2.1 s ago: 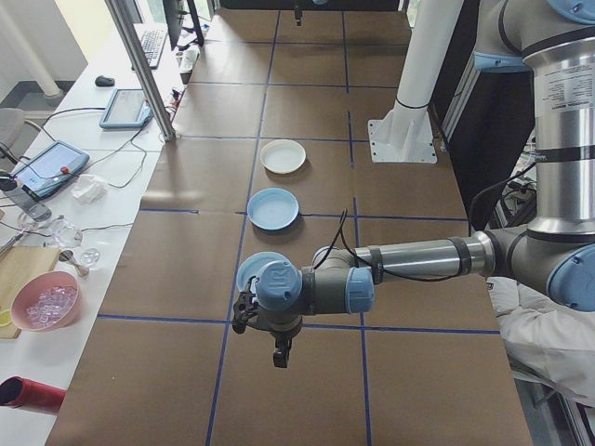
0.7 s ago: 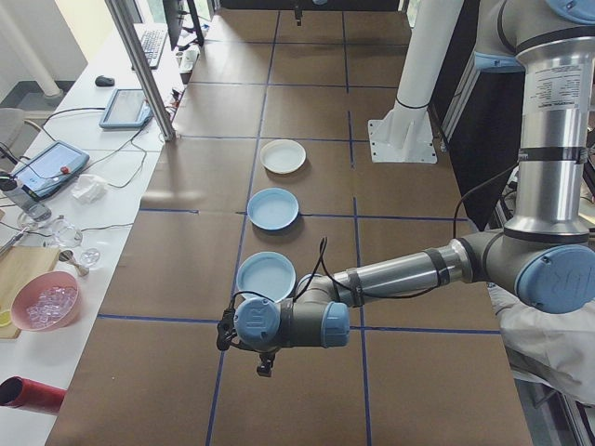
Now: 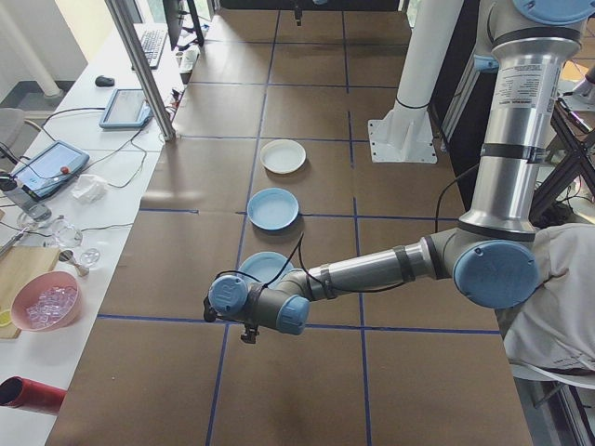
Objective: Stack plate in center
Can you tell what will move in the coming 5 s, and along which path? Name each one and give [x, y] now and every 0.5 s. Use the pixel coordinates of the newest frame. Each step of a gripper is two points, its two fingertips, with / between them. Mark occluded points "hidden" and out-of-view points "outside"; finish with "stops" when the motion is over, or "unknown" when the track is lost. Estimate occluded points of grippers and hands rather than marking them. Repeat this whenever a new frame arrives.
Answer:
light blue plate: [266, 277] [266, 277] [266, 276] [267, 274] [269, 270] [271, 259] [271, 239] [270, 219] [270, 209] stops
left gripper: [247, 343]/[250, 336] [247, 334]/[249, 328] [248, 328]/[251, 322] [252, 322]/[254, 317] [255, 315]/[257, 310] [256, 300]/[258, 296] [255, 278]/[257, 274] [253, 256]/[255, 252] [254, 244]/[256, 240] [256, 241]/[258, 236] [259, 237]/[261, 232]

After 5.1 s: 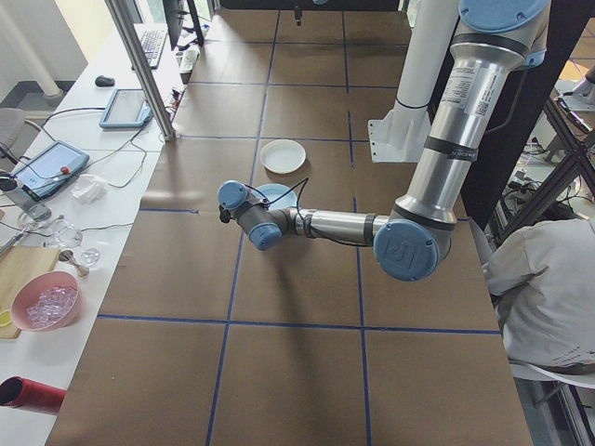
white plate: [283, 156] [283, 156] [283, 156] [283, 156] [283, 156] [283, 156] [282, 154] [280, 150] [272, 159] [270, 173] [271, 189]
left gripper: [259, 236]/[261, 231] [259, 220]/[261, 215] [258, 205]/[261, 199] [258, 191]/[261, 185] [265, 186]/[268, 181] [272, 181]/[274, 176] [277, 176]/[278, 172] [274, 173]/[276, 170] [266, 185]/[267, 181] [263, 199]/[265, 195] [264, 215]/[266, 211]

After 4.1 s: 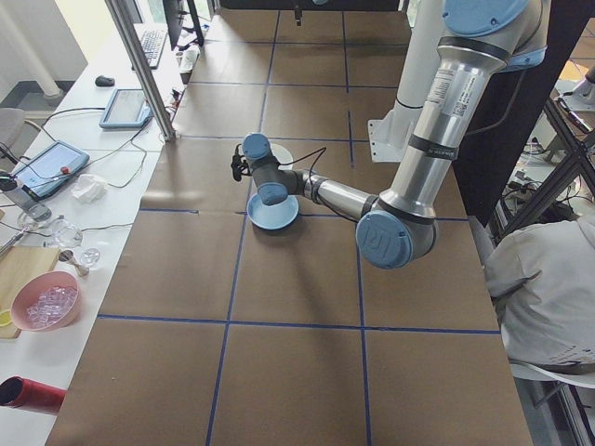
white plate: [270, 162] [271, 178] [272, 194] [272, 203] stops
left gripper: [263, 188]/[265, 184] [263, 204]/[265, 200] [264, 220]/[266, 216] [264, 229]/[266, 225] [263, 230]/[265, 226] [263, 231]/[265, 227] [261, 232]/[264, 227] [253, 245]/[256, 240] [245, 258]/[248, 253] [255, 296]/[257, 289] [269, 332]/[271, 325]

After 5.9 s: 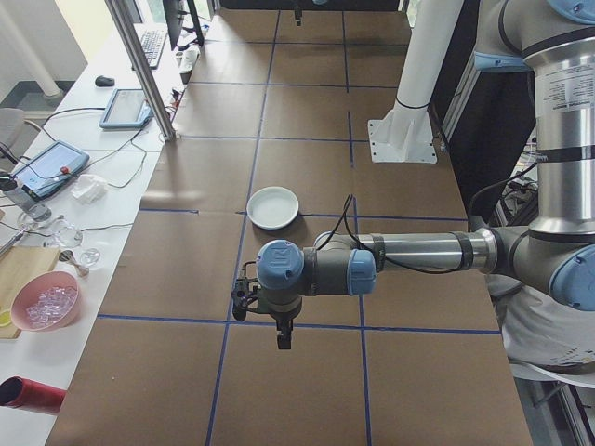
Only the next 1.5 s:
left gripper: [284, 349]/[285, 343] [281, 353]/[283, 346] [281, 357]/[283, 350] [282, 361]/[284, 354]

